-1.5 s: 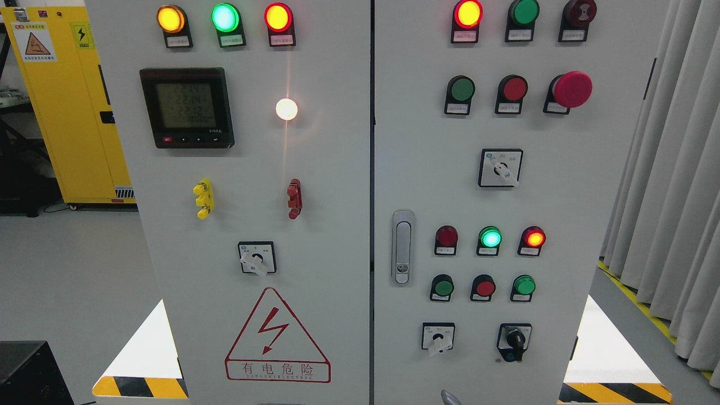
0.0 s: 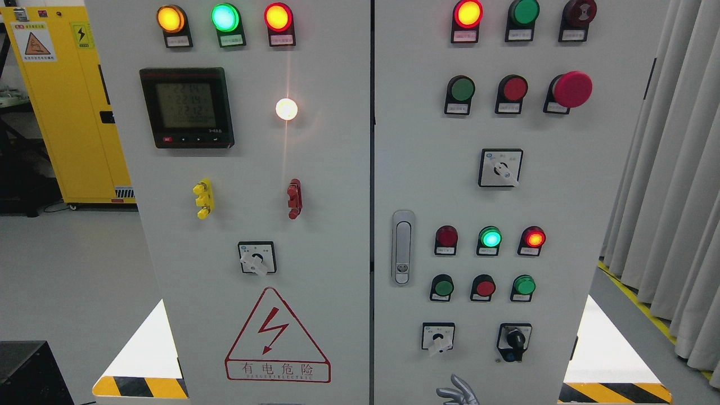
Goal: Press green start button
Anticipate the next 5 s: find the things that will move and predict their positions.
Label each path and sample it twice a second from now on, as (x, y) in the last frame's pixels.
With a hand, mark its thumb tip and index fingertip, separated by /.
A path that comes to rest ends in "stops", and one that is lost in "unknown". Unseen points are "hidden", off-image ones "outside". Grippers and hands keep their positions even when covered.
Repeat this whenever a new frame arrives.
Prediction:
five-fingered robot hand: (439, 404)/(453, 376) (445, 383)/(456, 343) (452, 361)/(459, 311) (454, 346)/(458, 291) (450, 343)/(451, 289) (447, 342)/(450, 290) (445, 340)/(449, 290) (445, 339)/(449, 289) (446, 341)/(449, 291) (451, 337)/(452, 288) (467, 331)/(461, 287)

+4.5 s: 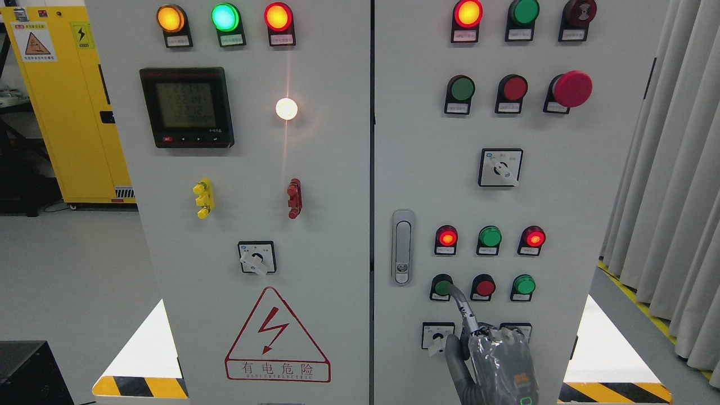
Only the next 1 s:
five-fingered robot hand: (451, 337)/(452, 288) (467, 331)/(461, 287) (457, 364)/(468, 311)

